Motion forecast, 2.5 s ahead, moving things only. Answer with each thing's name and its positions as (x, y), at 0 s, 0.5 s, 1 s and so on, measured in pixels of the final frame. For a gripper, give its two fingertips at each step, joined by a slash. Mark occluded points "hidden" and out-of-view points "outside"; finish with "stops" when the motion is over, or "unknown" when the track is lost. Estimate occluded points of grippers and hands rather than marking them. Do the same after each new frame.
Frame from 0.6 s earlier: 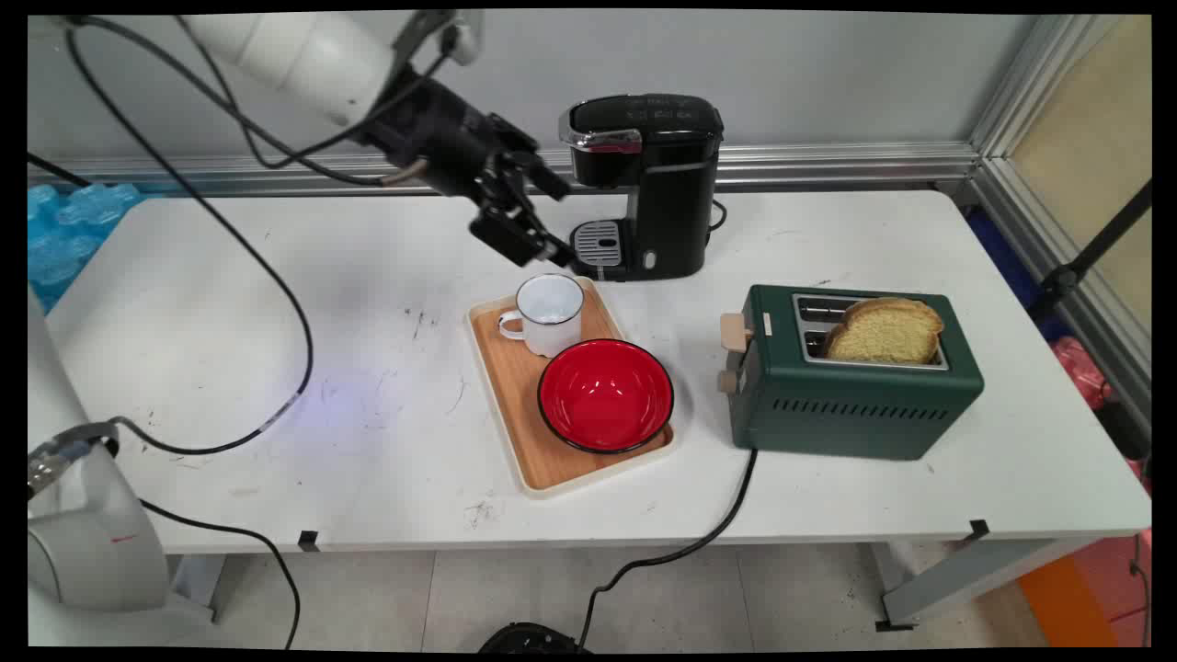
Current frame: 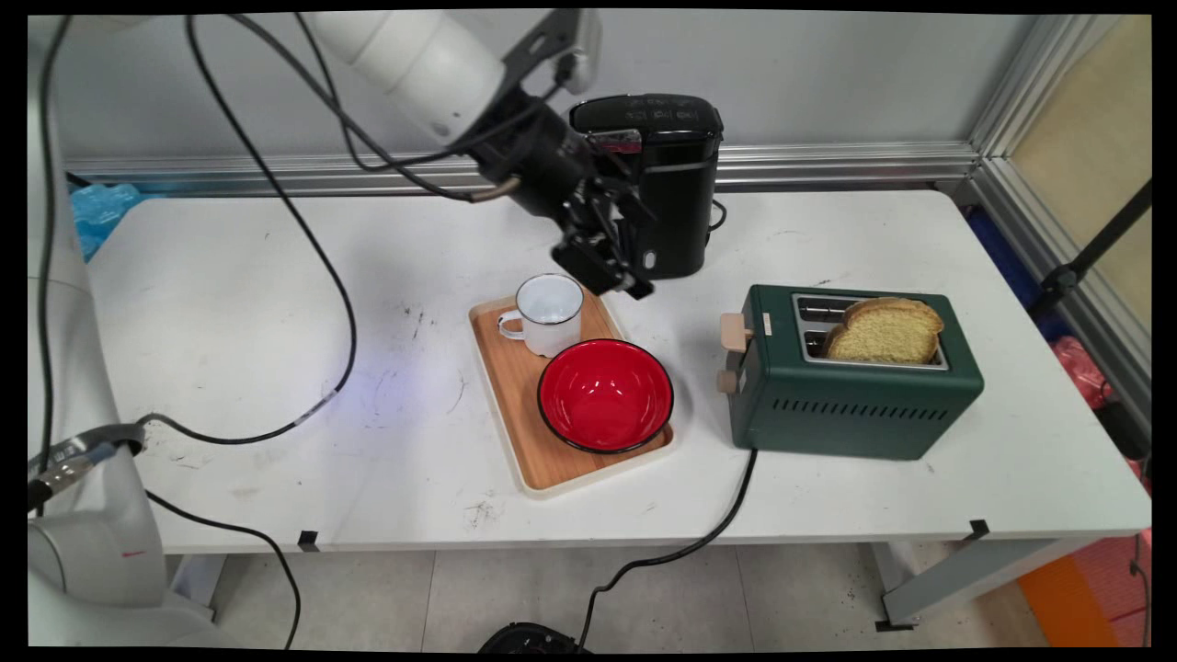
black robot gripper: (644, 292)/(653, 261) (683, 295)/(692, 278) (712, 303)/(721, 296) (725, 320)/(733, 313) (731, 331)/(740, 323) (734, 336)/(743, 329)

